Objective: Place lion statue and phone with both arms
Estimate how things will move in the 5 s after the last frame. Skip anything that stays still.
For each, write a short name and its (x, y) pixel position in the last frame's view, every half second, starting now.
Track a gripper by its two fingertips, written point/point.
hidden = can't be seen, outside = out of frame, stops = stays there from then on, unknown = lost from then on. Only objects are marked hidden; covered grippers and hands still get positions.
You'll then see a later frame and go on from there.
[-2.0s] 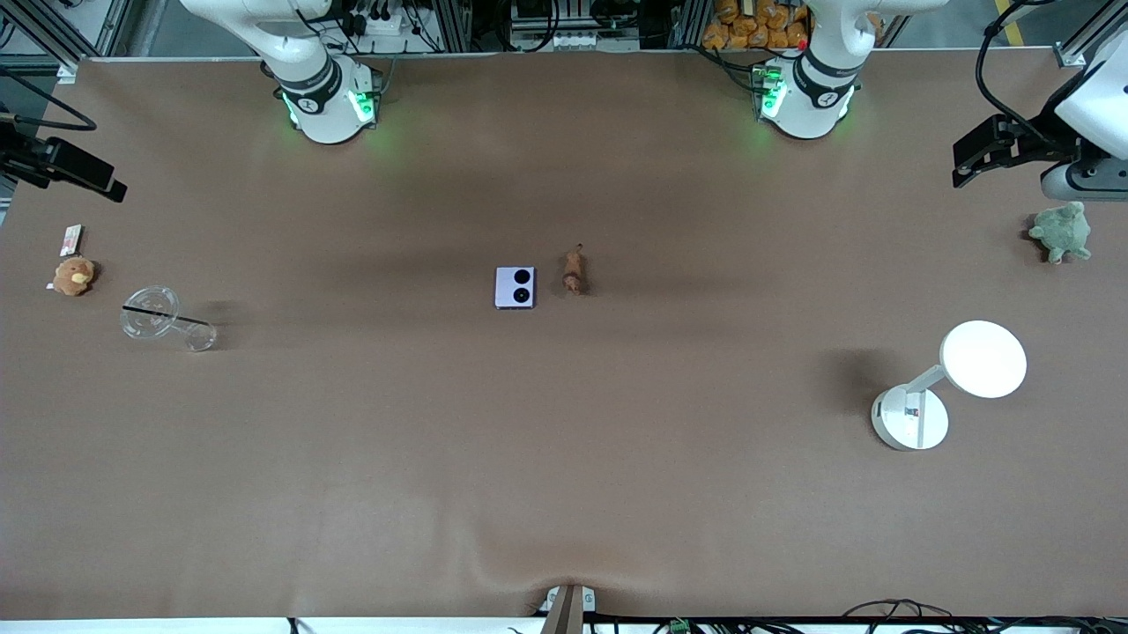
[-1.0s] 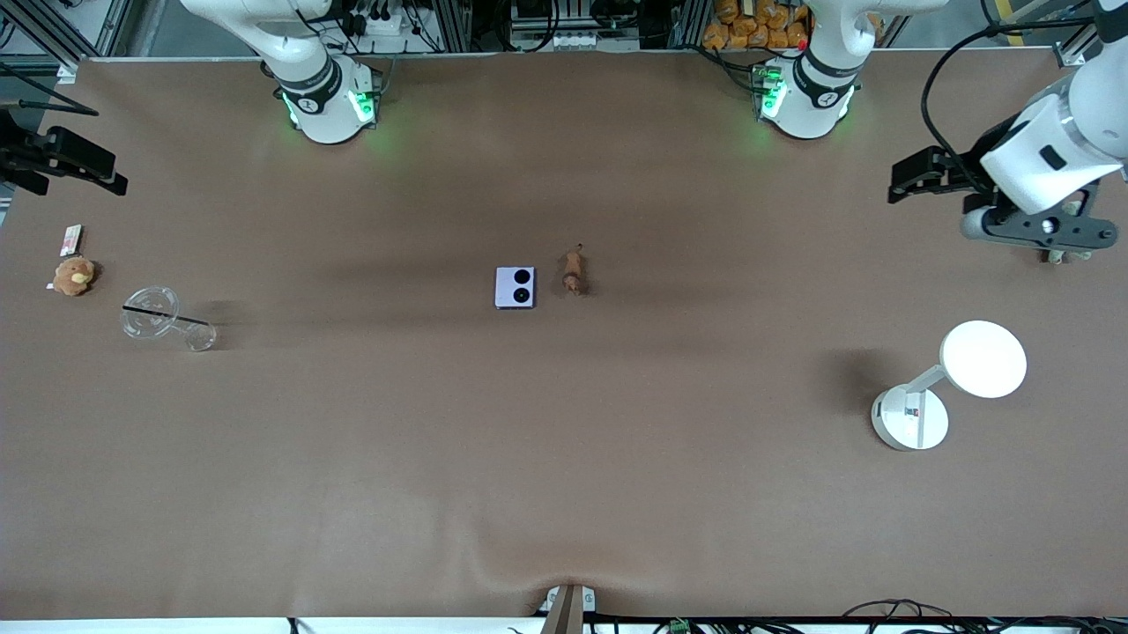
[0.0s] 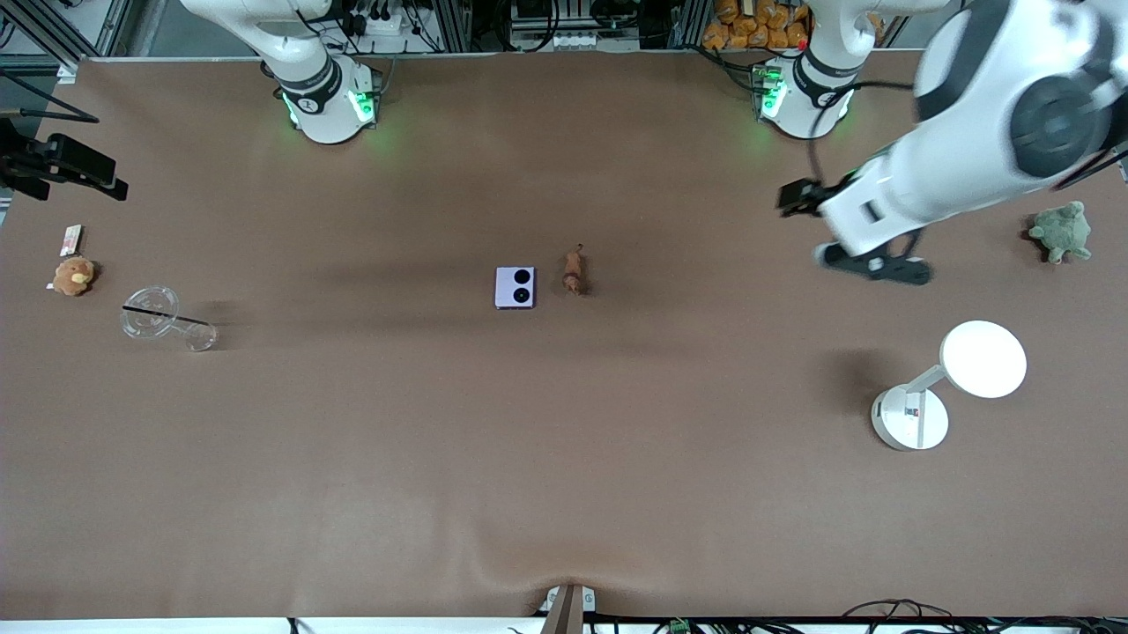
robot's left gripper: (782, 215)/(843, 227) (672, 244)/(729, 247) (602, 254)/(653, 251) (569, 263)/(615, 255) (554, 278)/(597, 268) (563, 283)/(585, 278) (588, 314)/(605, 306) (674, 358)/(692, 354) (774, 401)/(794, 401) (828, 414)/(850, 417) (821, 413)/(841, 415)
robot's right gripper: (52, 194)/(124, 194) (71, 214)/(140, 214) (92, 237)/(157, 237) (131, 277)/(191, 278) (148, 290)/(206, 289) (222, 287)/(279, 287) (246, 288)/(303, 282) (324, 268)/(380, 258) (437, 268)/(488, 262) (473, 280)/(519, 275) (485, 287)/(528, 286)

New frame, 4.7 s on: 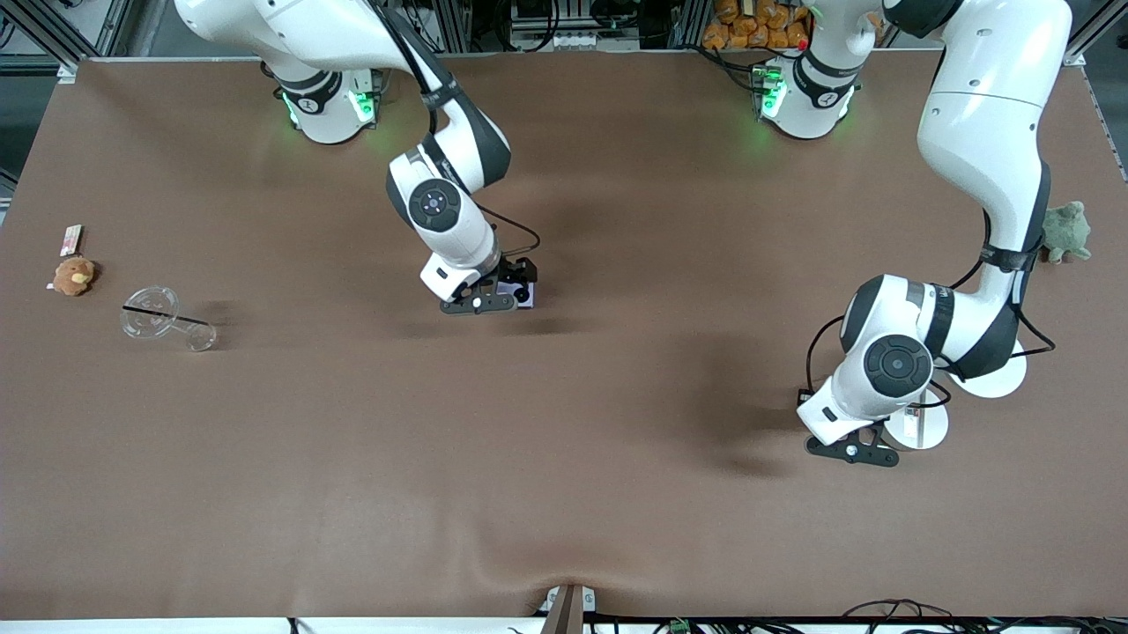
lavender flip phone: (515, 287) (515, 287) (515, 287) (515, 287) (513, 290) (490, 311) (387, 349) (298, 351) (275, 341) stops
robot's left gripper: (822, 413)/(843, 416) (822, 412)/(842, 414) (810, 415)/(860, 419) (816, 420)/(872, 422) (837, 363)/(898, 364) (898, 273)/(967, 283) (910, 223)/(986, 232) (919, 200)/(995, 207) stops
robot's right gripper: (479, 288)/(523, 284) (486, 286)/(529, 285) (491, 288)/(534, 288) (495, 285)/(538, 286) (500, 285)/(537, 284) (479, 299)/(517, 302) (373, 345)/(413, 349) (276, 345)/(315, 345) (252, 334)/(289, 333) stops

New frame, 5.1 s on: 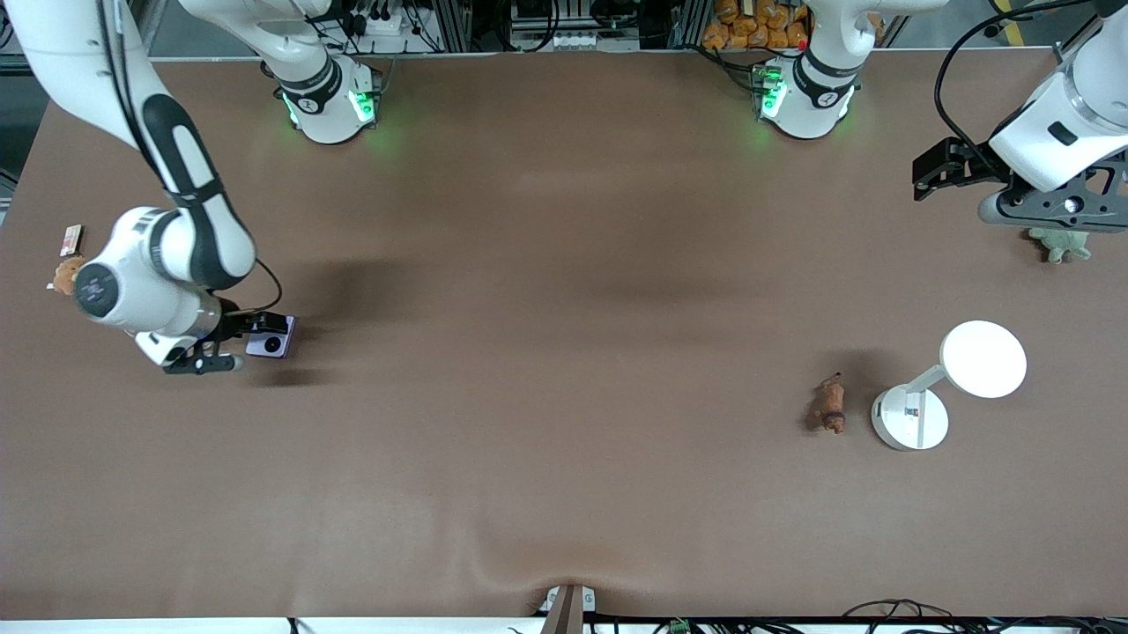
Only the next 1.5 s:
robot's right gripper: (240, 332)/(283, 329) (187, 346)/(237, 337) (104, 330)/(165, 317) (27, 251)/(96, 236)

